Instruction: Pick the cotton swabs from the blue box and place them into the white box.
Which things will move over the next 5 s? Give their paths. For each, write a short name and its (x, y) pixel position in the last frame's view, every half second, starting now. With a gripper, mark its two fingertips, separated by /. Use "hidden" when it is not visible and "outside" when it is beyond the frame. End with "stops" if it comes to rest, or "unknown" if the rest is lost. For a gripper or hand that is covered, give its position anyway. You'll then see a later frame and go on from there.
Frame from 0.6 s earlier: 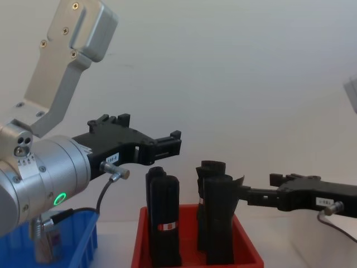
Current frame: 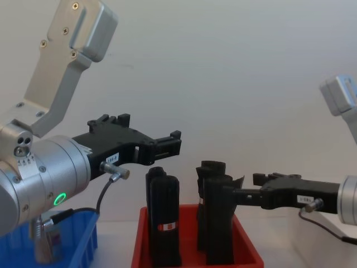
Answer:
black roll of garbage bags: (220, 220) (220, 220) (220, 220) (219, 220) (216, 218) (222, 198) (239, 157) (271, 130) (313, 132) (343, 153) (351, 194)
right gripper: (226, 194)/(257, 179) (217, 194)/(247, 181) (209, 195)/(236, 182) (202, 194)/(224, 183) (199, 189)/(215, 181) (206, 166)/(222, 158) (224, 124)/(239, 117) (255, 96)/(270, 91) (294, 97)/(309, 92) (324, 116)/(337, 110) (332, 139)/(350, 131)

